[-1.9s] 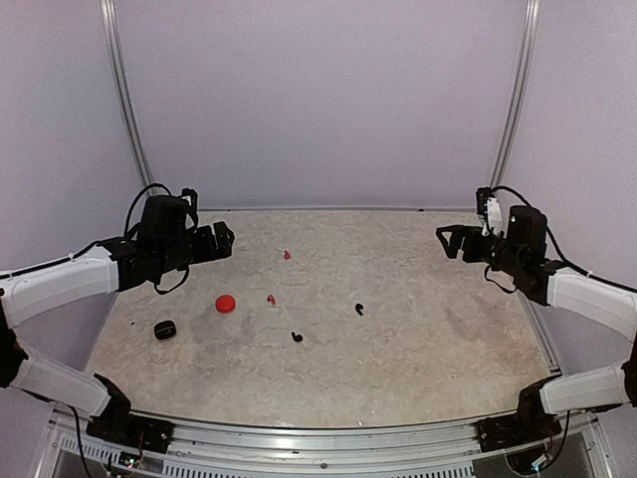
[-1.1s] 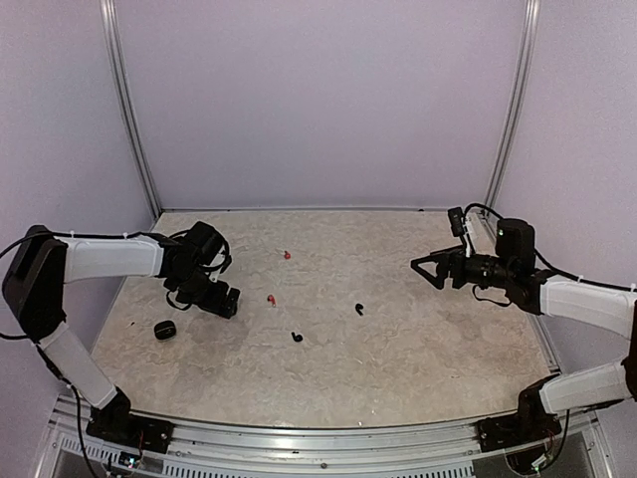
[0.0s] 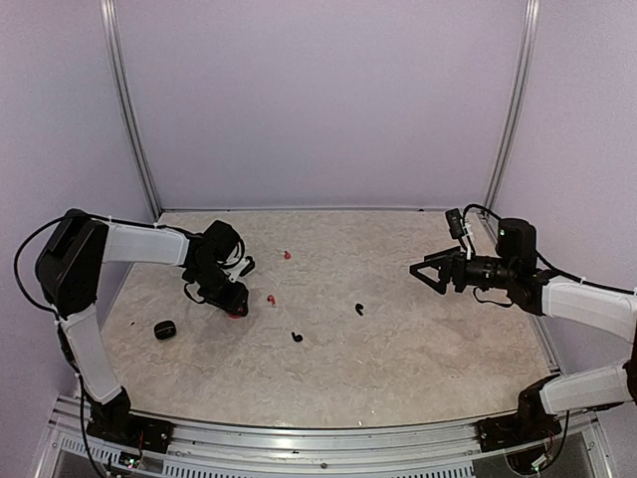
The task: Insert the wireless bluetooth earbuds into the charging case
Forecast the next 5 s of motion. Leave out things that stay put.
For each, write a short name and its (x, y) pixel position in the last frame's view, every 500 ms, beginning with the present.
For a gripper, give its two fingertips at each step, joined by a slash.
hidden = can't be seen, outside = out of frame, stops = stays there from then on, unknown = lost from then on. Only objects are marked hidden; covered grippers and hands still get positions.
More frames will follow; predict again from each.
red charging case: (235, 310) (273, 289) (311, 269) (322, 254) (316, 250) (320, 250) (323, 246) (332, 242) (347, 241) (363, 262) (357, 286)
robot's left gripper: (231, 307)/(245, 313) (249, 310)/(266, 313) (314, 272)/(331, 266) (316, 256)/(331, 246) (309, 254)/(324, 243) (314, 256)/(328, 245) (318, 252)/(333, 241) (327, 249)/(341, 238) (303, 239)/(332, 232) (308, 249)/(322, 279) (344, 265)/(357, 300)
robot's right gripper: (411, 270)/(425, 261) (404, 274)/(419, 263) (362, 277)/(382, 263) (327, 264)/(351, 252) (319, 261)/(339, 251) (315, 259)/(329, 252) (318, 255)/(327, 250) (327, 252)/(335, 247) (344, 246)/(351, 240) (361, 278)/(363, 267) (356, 305)/(356, 293)

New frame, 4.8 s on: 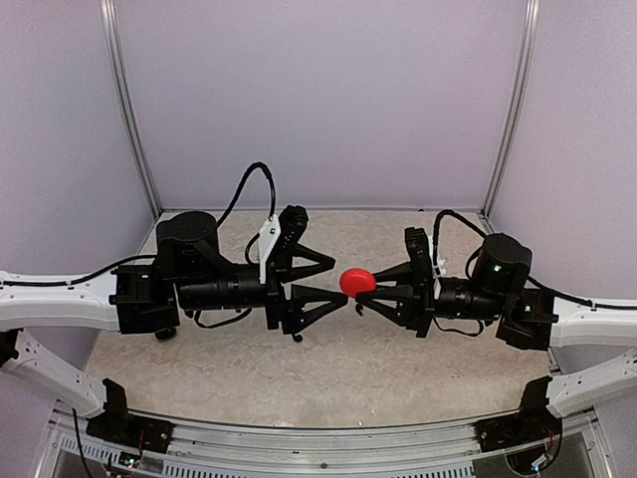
red charging case: (357, 283) (357, 289) (360, 293) (365, 294) (372, 299) (372, 305) stops
robot's left gripper: (333, 264)/(346, 299) (343, 260)/(358, 293) (334, 248)/(350, 279) (321, 234)/(338, 261) (265, 240)/(286, 242) (249, 278)/(267, 276) (261, 288)/(278, 287) (266, 296)/(279, 296) (285, 302)/(296, 305) (281, 303)/(292, 307) (277, 302)/(288, 307)
robot's right gripper: (358, 295)/(359, 284) (356, 306)/(356, 294) (358, 312)/(357, 301) (362, 314)/(361, 302) (373, 318)/(373, 306) (373, 321)/(374, 309) stops

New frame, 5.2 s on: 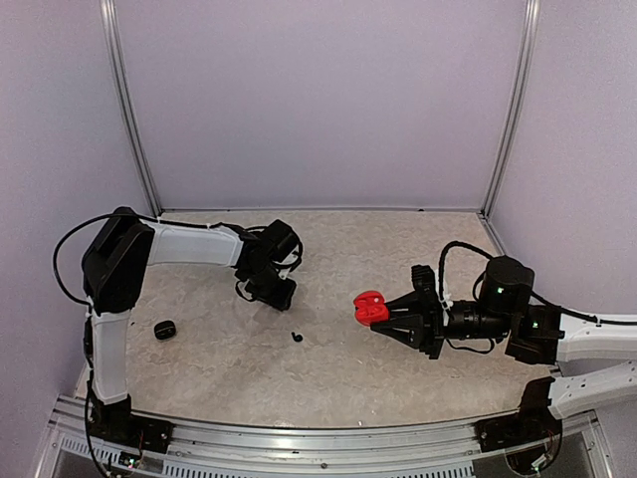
red charging case: (371, 309) (371, 309) (370, 310) (371, 310) (374, 310) (375, 310) (377, 311) (377, 311) (377, 310) (378, 306) (379, 292)
red earbud: hidden hidden hidden hidden hidden (248, 382) (248, 382) (247, 383) (248, 382) hidden (290, 257)
robot's left gripper: (275, 301)/(288, 307) (279, 300)/(291, 305) (280, 307)/(286, 310) (253, 357)/(259, 361) (246, 375)/(256, 382) (248, 369)/(259, 377) (245, 373)/(254, 381) (245, 375)/(254, 383) (246, 379)/(253, 385) (261, 355)/(267, 360) (285, 261)/(290, 264)
robot's right gripper: (372, 325)/(373, 314) (371, 326)/(372, 314) (371, 326)/(372, 314) (371, 327)/(372, 315) (376, 327)/(377, 315) (377, 327)/(378, 315) (378, 328)/(379, 316) (378, 328)/(379, 316) (378, 328)/(379, 316) (378, 324)/(380, 312) (380, 307)/(383, 295)

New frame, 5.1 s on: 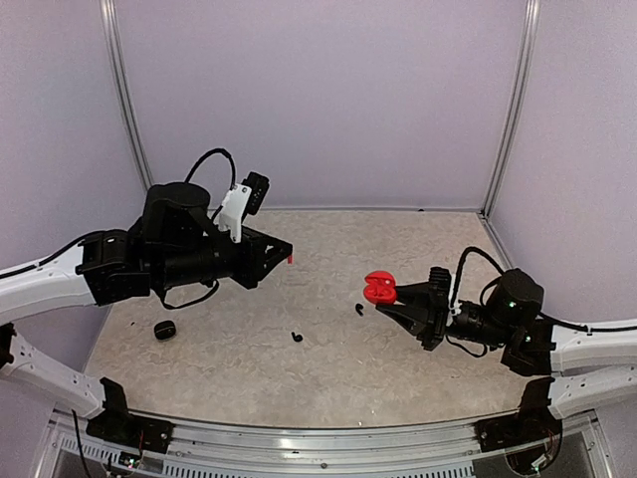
red charging case: (379, 288) (375, 271) (372, 268) (371, 266) (372, 265) (372, 265) (373, 259) (376, 261) (369, 292) (361, 311) (360, 310)
red earbud: (290, 257) (326, 240) (355, 253) (369, 260) (371, 262) (370, 263) (373, 262) (377, 266) (370, 299) (366, 316) (365, 314)
robot's left gripper: (285, 247)/(290, 249) (318, 228)/(323, 232) (354, 247)/(359, 251) (363, 251)/(368, 256) (366, 252)/(370, 257) (363, 255)/(368, 259) (367, 255)/(372, 259) (369, 263)/(389, 289) (329, 240)/(350, 286) (348, 281)/(358, 328) (354, 281)/(365, 322)
robot's right gripper: (378, 304)/(381, 292) (372, 288)/(376, 275) (369, 283)/(373, 271) (366, 283)/(370, 272) (366, 282)/(370, 271) (367, 280)/(372, 269) (368, 274)/(373, 264) (372, 272)/(378, 262) (371, 305)/(372, 292) (362, 330)/(360, 317) (360, 331)/(358, 317)

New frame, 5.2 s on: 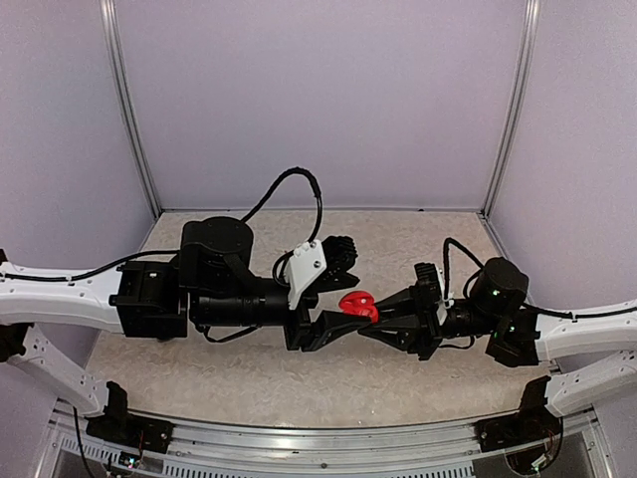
red charging case: (359, 309) (359, 308) (359, 309) (365, 302) (372, 292) (369, 292) (368, 292) (367, 296) stops
red earbud: (365, 313) hidden hidden hidden (377, 291) (374, 291) (373, 292) hidden hidden hidden (373, 299)
robot's left gripper: (356, 281)/(368, 319) (359, 279)/(371, 312) (357, 272)/(372, 309) (346, 274)/(359, 319) (328, 250)/(342, 273) (357, 271)/(364, 290) (366, 283)/(372, 298) (365, 285)/(370, 298) (368, 298)/(370, 304) (368, 303)/(370, 309) (353, 275)/(362, 303)
robot's right gripper: (360, 330)/(358, 317) (359, 328)/(358, 315) (359, 328)/(358, 315) (364, 318)/(363, 306) (372, 309)/(372, 297) (368, 307)/(370, 296) (367, 308)/(368, 297) (365, 313)/(367, 302) (365, 319)/(365, 307) (365, 324)/(365, 312) (368, 318)/(368, 307)

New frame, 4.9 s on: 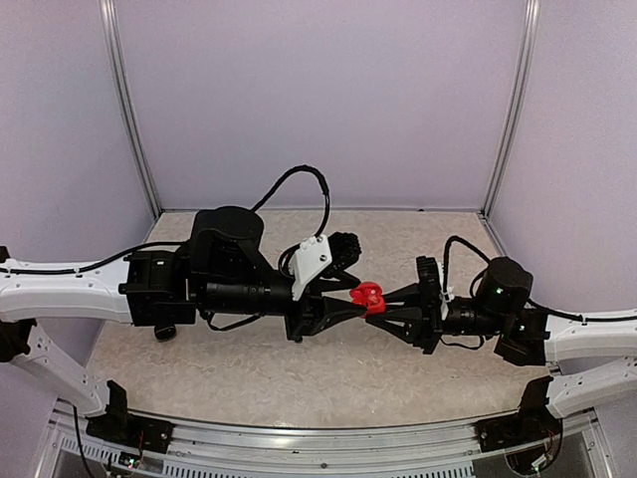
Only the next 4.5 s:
red charging case: (367, 300) (373, 300) (383, 293) (384, 293) (383, 293) (384, 292) (387, 291) (390, 293) stops
red earbud: (372, 299) (378, 299) (388, 292) (389, 291) (388, 291) (389, 290) (393, 289) (396, 291) stops
red earbud: hidden (287, 255) (287, 255) hidden hidden hidden hidden (256, 353) stops
robot's left gripper: (358, 284)/(364, 309) (283, 203)/(305, 215) (267, 237)/(287, 238) (279, 255)/(298, 257) (285, 252)/(296, 253) (278, 261)/(282, 261) (249, 328)/(254, 329) (251, 344)/(269, 344) (250, 334)/(269, 336) (245, 348)/(252, 349)
robot's right gripper: (367, 318)/(368, 306) (374, 315)/(375, 304) (383, 308)/(385, 298) (383, 307)/(385, 297) (382, 308)/(384, 298) (383, 307)/(385, 297) (387, 307)/(388, 297) (390, 308)/(392, 297) (393, 310)/(394, 299) (395, 309)/(397, 298)

